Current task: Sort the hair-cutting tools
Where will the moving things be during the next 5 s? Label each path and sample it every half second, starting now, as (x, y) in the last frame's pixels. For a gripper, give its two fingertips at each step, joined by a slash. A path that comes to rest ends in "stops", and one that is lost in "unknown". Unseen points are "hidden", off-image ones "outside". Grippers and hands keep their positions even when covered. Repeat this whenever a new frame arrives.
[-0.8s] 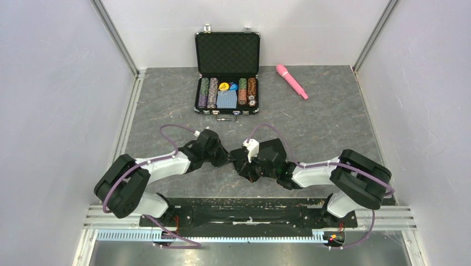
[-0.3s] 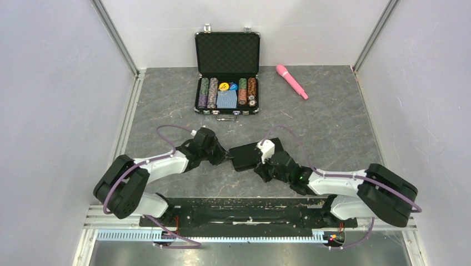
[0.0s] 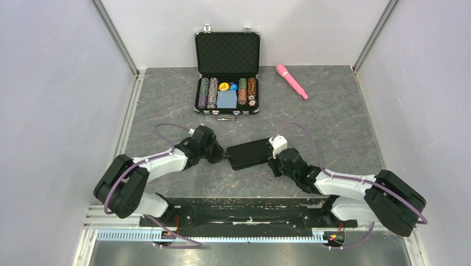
black zippered case: (252, 153) (249, 151) (243, 149) (242, 149) (242, 147) (245, 143) (243, 146) (242, 146) (243, 145) (246, 142) (245, 147)
robot's left gripper: (229, 155)/(229, 155) (226, 140)/(233, 135) (218, 150)/(231, 142) (234, 156)/(237, 154) (234, 149)/(234, 149) (236, 146)/(236, 146) (227, 144)/(240, 136) (227, 165)/(235, 160) (235, 160)/(235, 160) (239, 157)/(239, 157) (237, 162)/(237, 162)
robot's right gripper: (269, 163)/(269, 163) (259, 167)/(259, 167) (244, 167)/(244, 167) (242, 166)/(242, 166) (254, 168)/(254, 168) (261, 169)/(261, 169) (245, 172)/(245, 172) (240, 171)/(240, 171) (249, 170)/(249, 170) (266, 164)/(266, 164) (272, 154)/(288, 147)

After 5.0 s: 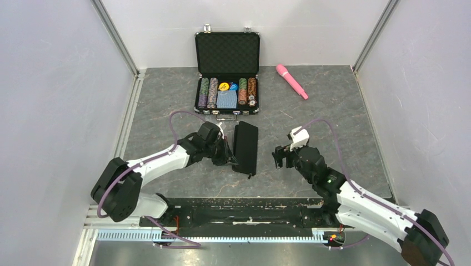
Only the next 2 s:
robot's left gripper: (237, 163)/(237, 163) (213, 151)/(230, 152) (151, 127)/(172, 126) (136, 131)/(158, 123) (138, 128)/(160, 121)
robot's right gripper: (273, 152)/(291, 145) (306, 132)/(331, 132) (347, 131)/(373, 142) (344, 135)/(370, 146) (344, 135)/(370, 147)

